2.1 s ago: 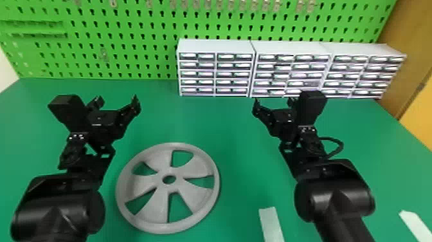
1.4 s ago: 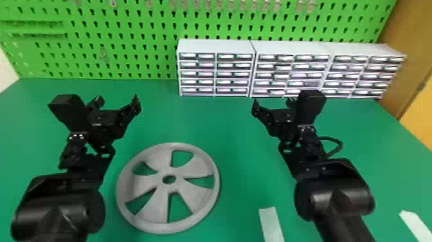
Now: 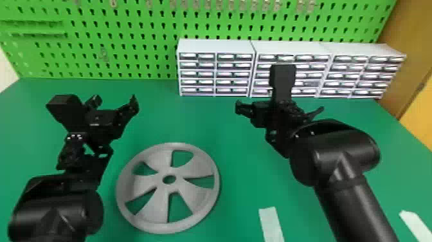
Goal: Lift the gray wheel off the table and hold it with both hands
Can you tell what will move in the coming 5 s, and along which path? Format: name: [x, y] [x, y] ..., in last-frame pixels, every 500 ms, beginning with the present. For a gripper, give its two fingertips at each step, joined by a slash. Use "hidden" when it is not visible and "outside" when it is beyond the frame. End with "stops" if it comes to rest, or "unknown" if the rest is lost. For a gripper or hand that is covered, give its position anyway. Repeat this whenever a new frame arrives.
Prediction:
gray five-spoke wheel: [168, 187] [168, 187] [168, 187] [168, 187] [168, 187] [168, 187] [168, 187] [168, 187] [169, 188] [171, 192] [173, 195]
robot's left gripper: [104, 95]/[135, 94] [99, 91]/[133, 92] [95, 89]/[129, 91] [94, 86]/[129, 88] [94, 85]/[129, 87] [94, 84]/[129, 87] [93, 84]/[129, 86] [95, 82]/[130, 84] stops
robot's right gripper: [240, 100]/[271, 98] [222, 119]/[253, 117] [201, 144]/[231, 139] [198, 162]/[227, 155] [198, 173]/[227, 166] [201, 174]/[229, 166] [201, 174]/[229, 167] [202, 174]/[230, 167] [202, 177]/[227, 170] [210, 177]/[222, 173] [217, 175]/[220, 174]

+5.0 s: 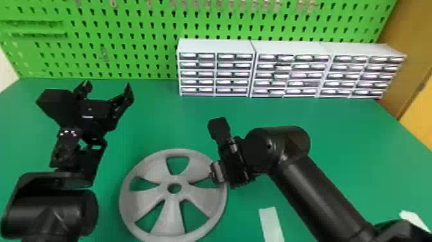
gray five-spoke wheel: [173, 195] [174, 178] [174, 161] [175, 145] [183, 124] [192, 103] [198, 86] [195, 86] [192, 86] [190, 87] [187, 88]
robot's left gripper: [94, 80]/[130, 81] [94, 79]/[129, 81] [94, 74]/[130, 76] [95, 71]/[133, 73] [112, 85]/[148, 86] [119, 97]/[154, 98] [120, 102]/[154, 103] [123, 105]/[157, 106] [126, 107]/[159, 107] [124, 108]/[158, 106] [123, 111]/[155, 107]
robot's right gripper: [217, 175]/[220, 174] [217, 173]/[220, 172] [215, 161]/[219, 161] [217, 134]/[221, 133] [225, 109]/[229, 109] [242, 89]/[246, 89] [247, 83]/[251, 83] [244, 84]/[248, 85] stops

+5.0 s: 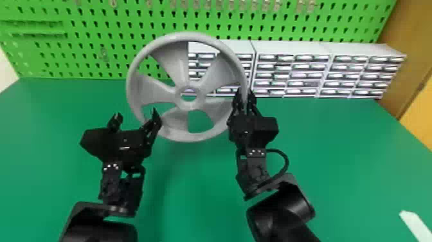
robot's left gripper: [123, 111]/[155, 107] [125, 108]/[155, 104] [134, 107]/[147, 105] [140, 107]/[146, 105] [138, 104]/[143, 103] [137, 104]/[142, 103] [136, 104]/[141, 102] stops

